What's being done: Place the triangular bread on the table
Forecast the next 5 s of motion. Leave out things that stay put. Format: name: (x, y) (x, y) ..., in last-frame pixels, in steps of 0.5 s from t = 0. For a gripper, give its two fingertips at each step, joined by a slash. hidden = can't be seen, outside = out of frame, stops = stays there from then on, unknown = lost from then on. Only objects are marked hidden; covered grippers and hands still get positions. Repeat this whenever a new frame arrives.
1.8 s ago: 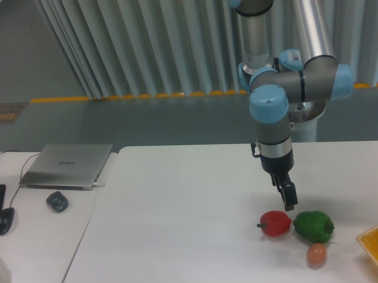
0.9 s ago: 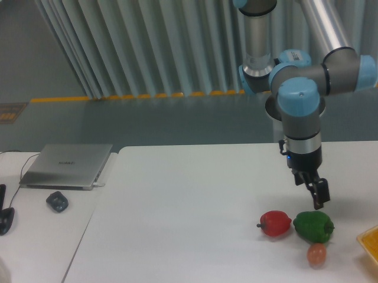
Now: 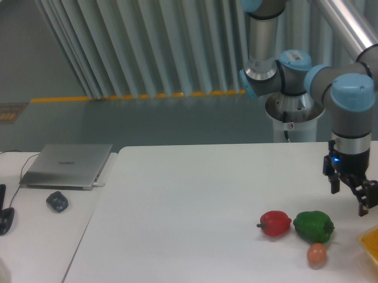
gripper: (359, 212)/(333, 191) outside/(367, 207) outside outside outside outside outside outside outside stops

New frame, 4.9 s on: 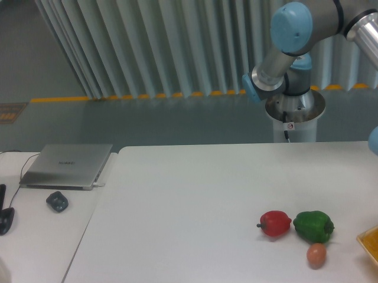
triangular bread: hidden hidden hidden hidden (376, 213) (363, 200) (346, 189) (335, 191) (325, 192) (316, 195) (312, 202)
gripper: outside outside outside outside outside outside/(366, 191) (352, 182)/(337, 169) (325, 180)/(314, 166) (323, 189)/(312, 177) (319, 188)/(311, 176) (324, 192)/(307, 170)

